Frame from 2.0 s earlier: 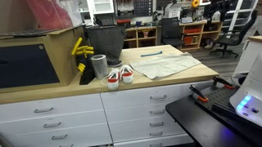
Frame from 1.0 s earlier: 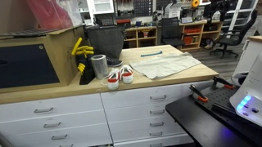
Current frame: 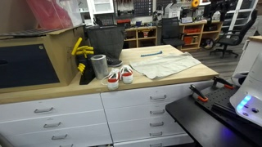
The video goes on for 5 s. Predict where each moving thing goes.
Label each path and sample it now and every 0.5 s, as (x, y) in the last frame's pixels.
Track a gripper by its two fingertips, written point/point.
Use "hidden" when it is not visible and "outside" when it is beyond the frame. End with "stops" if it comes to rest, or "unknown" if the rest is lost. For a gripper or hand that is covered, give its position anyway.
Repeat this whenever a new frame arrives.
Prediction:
gripper: (221, 22)/(209, 25) (216, 29)/(202, 33) (209, 42)/(194, 45) (207, 47)/(194, 50) (208, 47)/(195, 50) (210, 48)/(197, 51) (212, 50)/(199, 53) (208, 52)/(196, 54) (209, 59)/(197, 57) (210, 61)/(199, 58) (205, 65)/(195, 61)

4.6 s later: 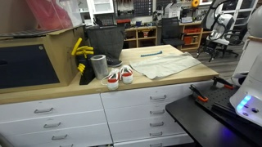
gripper: (209, 62)/(198, 58) (205, 66)/(195, 61) (204, 64)/(196, 61) (199, 62)/(197, 61) (198, 59)/(198, 59) (193, 54)/(193, 53) (192, 55)/(192, 55) (190, 61)/(190, 61) (184, 61)/(182, 60) (194, 61)/(187, 58) (211, 59)/(200, 55)

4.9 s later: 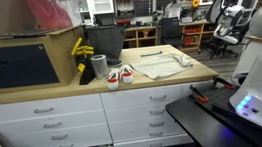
gripper: (210, 59)/(200, 55) (208, 64)/(198, 59) (202, 64)/(193, 58) (197, 64)/(189, 57) (192, 64)/(184, 57) (190, 64)/(182, 57) (188, 63)/(181, 56) (181, 62)/(175, 54) (172, 55)/(167, 46) (174, 56)/(168, 48) (177, 58)/(170, 51)

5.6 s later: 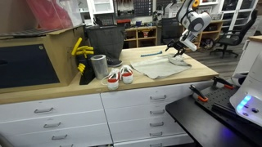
beige cloth: (161, 66) (161, 66) (161, 66) (161, 66) (161, 65) (162, 63) (160, 60) (160, 59) (160, 60) (159, 63) (157, 66)
gripper: (175, 57)/(167, 52) (173, 58)/(167, 56) (173, 60)/(171, 60) (175, 58)/(175, 58) (176, 52)/(175, 52) (170, 39)/(170, 39) (164, 29)/(163, 29) (164, 27)/(164, 27) (165, 29)/(165, 29) (166, 35)/(166, 35) (164, 50)/(163, 49)

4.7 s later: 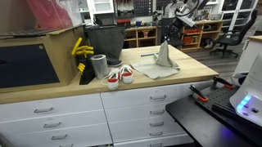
gripper: (165, 43)/(165, 42) (164, 52)/(164, 52) (164, 54)/(164, 54) (164, 55)/(164, 55) (169, 52)/(168, 52) (180, 45)/(180, 45) (186, 41)/(186, 41) (187, 41)/(186, 40) (187, 41)/(186, 40) (179, 41)/(178, 40) (165, 46)/(165, 46)

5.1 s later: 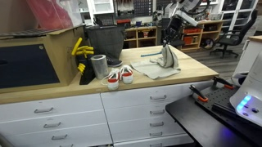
gripper: (165, 47)/(164, 47) (161, 51)/(160, 51) (154, 57)/(154, 57) (152, 63)/(152, 63) (157, 71)/(157, 71) (159, 78)/(158, 78) (152, 78)/(151, 78) (153, 79)/(152, 79) (158, 83)/(154, 83) (152, 69)/(143, 66) (148, 56)/(138, 52)

